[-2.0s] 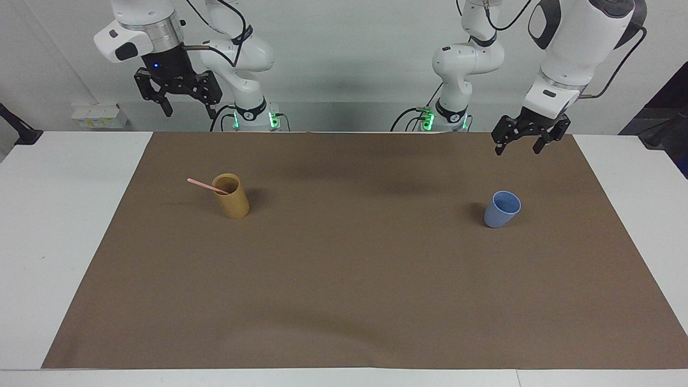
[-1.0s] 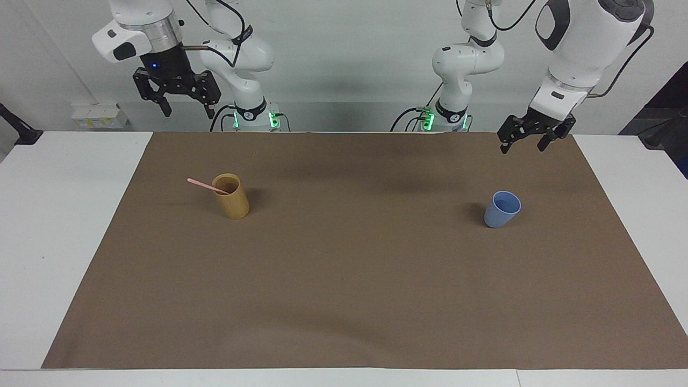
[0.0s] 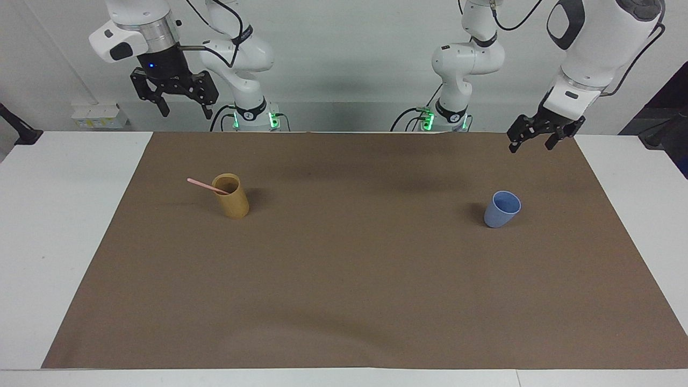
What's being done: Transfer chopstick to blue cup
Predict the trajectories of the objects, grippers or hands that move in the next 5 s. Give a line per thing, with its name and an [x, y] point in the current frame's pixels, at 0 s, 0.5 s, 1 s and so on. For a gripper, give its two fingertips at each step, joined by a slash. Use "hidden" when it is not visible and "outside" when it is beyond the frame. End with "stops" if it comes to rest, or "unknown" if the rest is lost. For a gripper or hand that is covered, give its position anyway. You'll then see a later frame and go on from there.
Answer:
robot's left gripper: [514, 150]/[548, 147] [520, 149]/[553, 145] [522, 147]/[556, 143] [522, 147]/[556, 143] [522, 147]/[556, 143] [522, 147]/[556, 143] [522, 147]/[556, 143] [522, 147]/[555, 143] [516, 153]/[549, 149] [511, 192]/[540, 190] [509, 200]/[527, 199]

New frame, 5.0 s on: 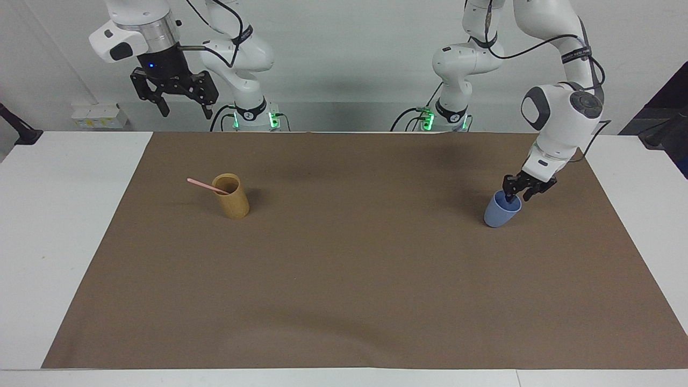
blue cup: [502, 209] [500, 208] [468, 209] [416, 204] [396, 207] [372, 197] [373, 200] stops
robot's left gripper: [509, 200]/[527, 199] [518, 201]/[520, 201] [485, 205]/[487, 205] [428, 199]/[430, 199] [409, 203]/[411, 203] [383, 192]/[385, 192] [385, 197]/[387, 197] [387, 199]/[388, 199] [380, 200]/[396, 198] [377, 196]/[406, 193] [426, 164]/[460, 161]
robot's right gripper: [168, 114]/[208, 116] [168, 114]/[208, 116] [168, 114]/[208, 116] [168, 114]/[208, 116] [168, 113]/[208, 116] [163, 114]/[203, 117] [160, 124]/[200, 126] [149, 146]/[187, 147] [152, 165]/[187, 163] [170, 175]/[200, 170] [175, 185]/[203, 176]

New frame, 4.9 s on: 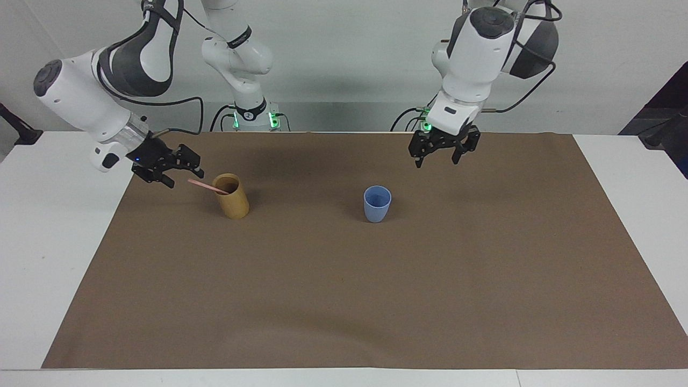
pink chopstick: [213, 188] [213, 188] [216, 189] [216, 188] [220, 178] [227, 163] [249, 151] [308, 136] [345, 140] [367, 164] [374, 172]
robot's left gripper: [418, 167]/[452, 163] [468, 161]/[503, 158] [491, 150]/[527, 147] [506, 148]/[540, 142] [509, 145]/[542, 139] [514, 145]/[547, 139] [519, 145]/[552, 138] [519, 146]/[551, 139] [515, 144]/[550, 140] stops
robot's right gripper: [173, 184]/[201, 176] [182, 187]/[204, 178] [192, 186]/[200, 182] [193, 184]/[196, 183] [199, 166]/[202, 165] [203, 143]/[206, 142] [226, 130]/[230, 129] [291, 113]/[295, 112] [336, 114]/[339, 113] [357, 144]/[360, 144] [363, 152]/[367, 151]

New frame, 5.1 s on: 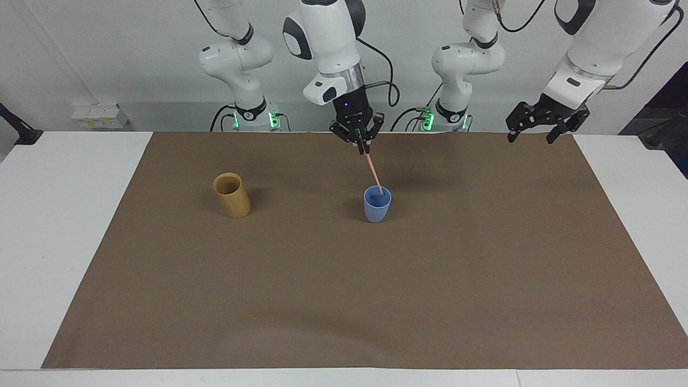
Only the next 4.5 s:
pink chopstick: [374, 173] [372, 179] [371, 184] [370, 188] [363, 191] stops
robot's right gripper: [363, 152]/[367, 151] [362, 156]/[365, 156] [361, 165]/[365, 165] [359, 166]/[369, 165] [347, 165]/[380, 160] [319, 158]/[354, 156] [244, 144]/[281, 141] [189, 129]/[230, 130] [177, 121]/[218, 124] [175, 122]/[217, 125]

